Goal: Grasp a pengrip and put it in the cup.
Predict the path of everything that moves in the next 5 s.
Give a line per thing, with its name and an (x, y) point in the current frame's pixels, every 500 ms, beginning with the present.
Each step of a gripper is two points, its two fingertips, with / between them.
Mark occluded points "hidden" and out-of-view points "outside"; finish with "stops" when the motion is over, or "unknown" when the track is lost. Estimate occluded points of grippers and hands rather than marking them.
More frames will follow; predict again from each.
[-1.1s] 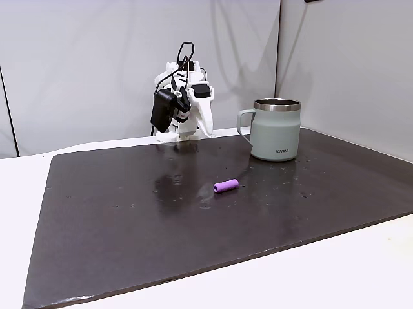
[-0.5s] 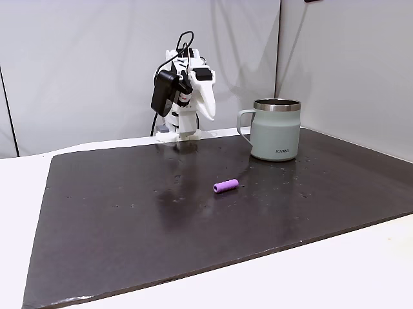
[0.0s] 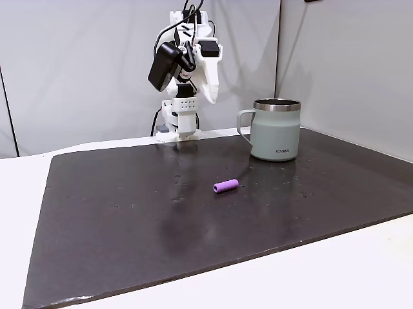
purple pen grip: (226, 186) (226, 186) (226, 186) (226, 186) (227, 187) (229, 187) (228, 161) (240, 114) (268, 89) (277, 85) hidden
white robot gripper: (212, 103)/(214, 102) (215, 126)/(221, 126) (218, 148)/(228, 149) (220, 170)/(233, 172) (216, 186)/(228, 190) (216, 191)/(223, 191) (216, 165)/(220, 164) (229, 116)/(233, 115) (259, 91)/(262, 90) (270, 88)/(274, 87) (273, 89)/(291, 78)

